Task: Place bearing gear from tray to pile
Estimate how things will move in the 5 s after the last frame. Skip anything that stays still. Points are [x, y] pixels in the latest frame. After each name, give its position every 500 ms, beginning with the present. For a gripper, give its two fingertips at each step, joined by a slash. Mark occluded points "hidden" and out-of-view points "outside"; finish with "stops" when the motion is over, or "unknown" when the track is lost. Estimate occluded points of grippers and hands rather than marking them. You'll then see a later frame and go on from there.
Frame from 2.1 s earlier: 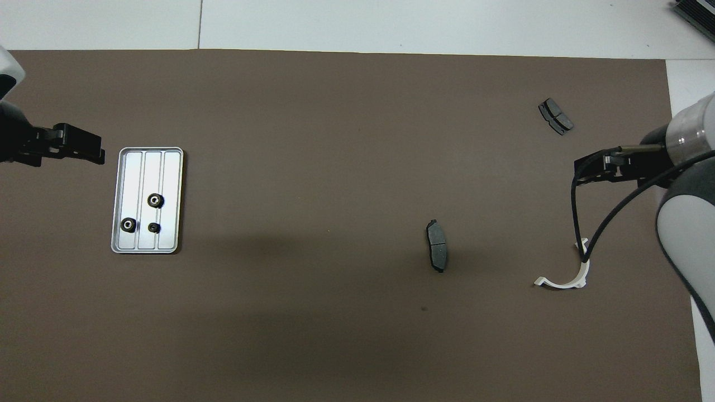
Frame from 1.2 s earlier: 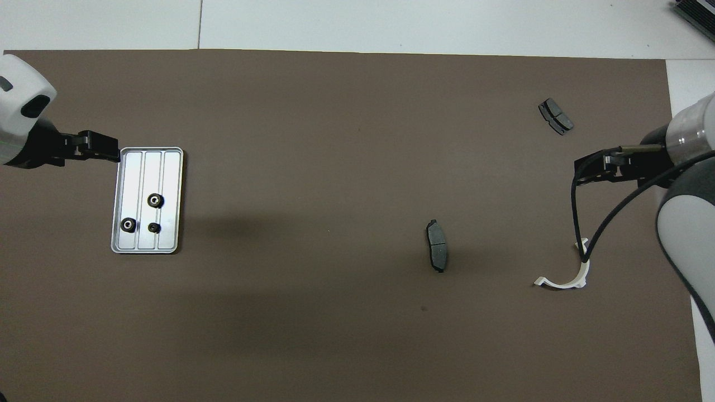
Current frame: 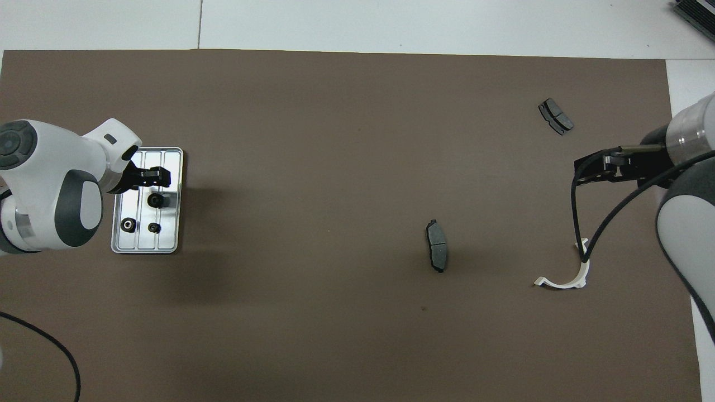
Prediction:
black bearing gear with metal centre: [155, 201] [155, 201] [155, 201] [155, 196] [177, 189] [224, 189] hidden hidden [334, 221] [334, 221] hidden
robot's left gripper: [164, 181]/[136, 184] [165, 189]/[144, 191] [163, 192]/[146, 194] [161, 189]/[147, 190] [190, 175]/[176, 177] [268, 187]/[254, 190] [325, 205]/[312, 208] [341, 211]/[322, 214] [327, 194]/[300, 199] [231, 166]/[209, 169] [180, 176]/[157, 180]
robot's right gripper: [638, 181]/[580, 179] [638, 181]/[580, 179] [638, 181]/[580, 179] [638, 181]/[580, 179] [638, 181]/[580, 179] [633, 176]/[575, 175] [605, 174]/[549, 173] [530, 176]/[478, 175] [447, 185]/[400, 182] [396, 198]/[353, 194] [369, 212]/[328, 211]

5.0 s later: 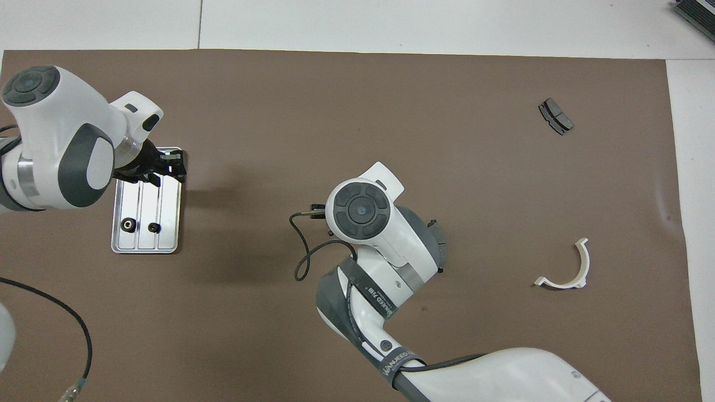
black bearing gear with metal centre: hidden hidden hidden hidden hidden [437, 188] [481, 183] [503, 182] [547, 185] [561, 188] [562, 189]
small black bearing gear: [154, 228] [154, 228] [154, 228] [154, 228] [154, 228] [148, 209] [207, 197] [235, 195] hidden hidden [333, 211]
robot's left gripper: [176, 178]/[154, 182] [159, 203]/[135, 206] [165, 218]/[141, 222] [164, 223]/[145, 226] [160, 227]/[150, 228] [154, 212]/[144, 213] [216, 190]/[206, 192] [287, 191]/[277, 194] [329, 201]/[320, 203] [343, 209]/[323, 212] [312, 190]/[294, 194]
robot's right gripper: [367, 213]/[327, 212] [355, 220]/[318, 221] [351, 216]/[318, 217] [345, 215]/[325, 216] [348, 205]/[334, 205] [412, 172]/[398, 169] [485, 178]/[471, 175] [547, 180]/[532, 178] [560, 183]/[547, 181] [574, 184]/[556, 181] [581, 163]/[542, 159]

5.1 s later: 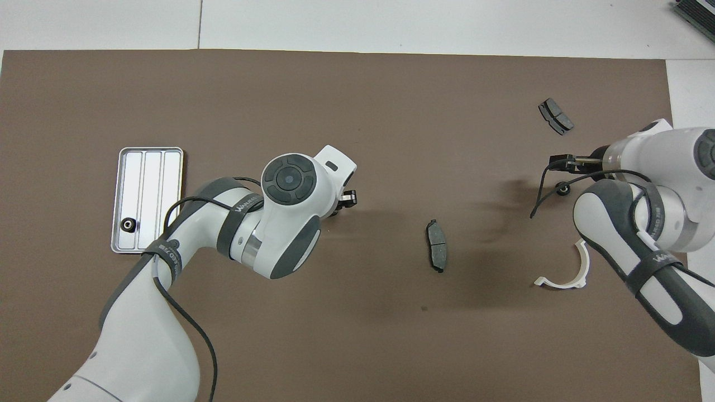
small black bearing gear: [333, 211] [333, 211] [333, 211] [333, 211] hidden hidden hidden hidden [420, 211] [518, 221] [542, 226]
black bearing gear with metal centre: [128, 224] [128, 224] [128, 224] [128, 224] [128, 224] [128, 224] [128, 224] [128, 224] [130, 214] [197, 196] [295, 210]
robot's left gripper: [288, 177]/[271, 181] [196, 169]/[178, 172] [136, 185]/[117, 187] [124, 204]/[103, 205] [138, 207]/[116, 208] [134, 210]/[113, 209] [137, 217]/[116, 215] [139, 223]/[117, 221] [129, 208]/[114, 206] [204, 192]/[189, 193] [292, 209]/[277, 210]
robot's right gripper: [569, 157]/[529, 155] [492, 158]/[451, 152] [422, 173]/[382, 167] [364, 191]/[325, 186] [351, 198]/[312, 195] [344, 206]/[317, 205] [333, 207]/[324, 207] [374, 182]/[364, 180] [463, 196]/[454, 194] [515, 209]/[506, 207] [550, 220]/[541, 218]

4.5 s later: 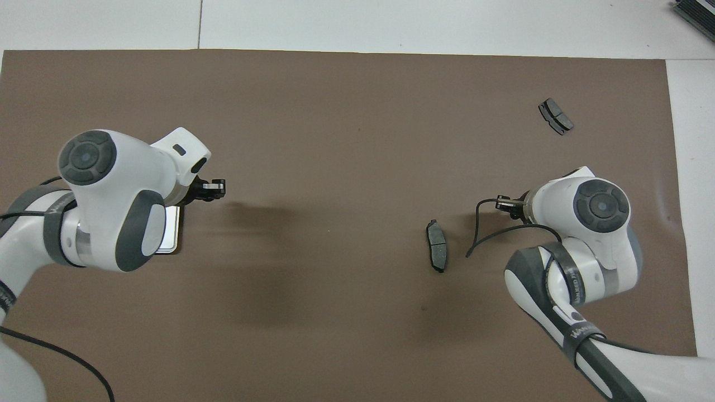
small black bearing gear: [525, 221] [544, 227] [544, 228] [544, 229] [544, 229] hidden [544, 229] stops
black bearing gear with metal centre: [209, 194] [303, 211] [310, 215] [314, 218] [314, 218] [314, 218] hidden hidden hidden hidden hidden
robot's left gripper: [213, 192]/[198, 193] [298, 210]/[283, 211] [326, 213]/[302, 213] [301, 183]/[266, 185] [198, 167]/[159, 168] [155, 180]/[112, 183] [119, 214]/[62, 219] [130, 201]/[73, 206] [129, 197]/[71, 201] [127, 192]/[68, 197] [105, 170]/[44, 177]
robot's right gripper: [519, 210]/[510, 208] [550, 222]/[541, 219] [561, 219]/[524, 210] [526, 197]/[484, 191] [449, 182]/[406, 179] [381, 195]/[338, 191] [339, 214]/[299, 209] [331, 212]/[295, 207] [328, 213]/[301, 210] [327, 214]/[305, 212] [325, 209]/[311, 207]

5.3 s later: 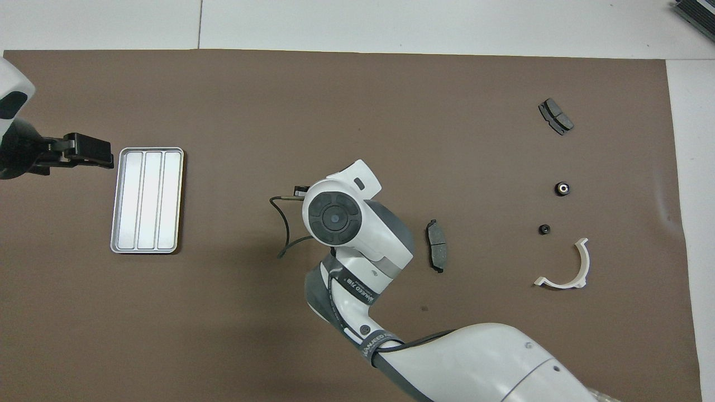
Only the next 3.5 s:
black bearing gear with metal centre: hidden [402, 202] hidden [515, 201] stops
robot's left gripper: [107, 159]/[46, 165] [115, 158]/[56, 163] [121, 167]/[62, 172] [119, 170]/[61, 175] [117, 170]/[58, 176] stops
robot's right gripper: [336, 193]/[322, 191] [415, 180]/[400, 176] [492, 200]/[478, 197] [526, 197]/[508, 195] [554, 174]/[513, 169] [618, 163]/[564, 156] [631, 171]/[573, 164] [629, 180]/[572, 175]

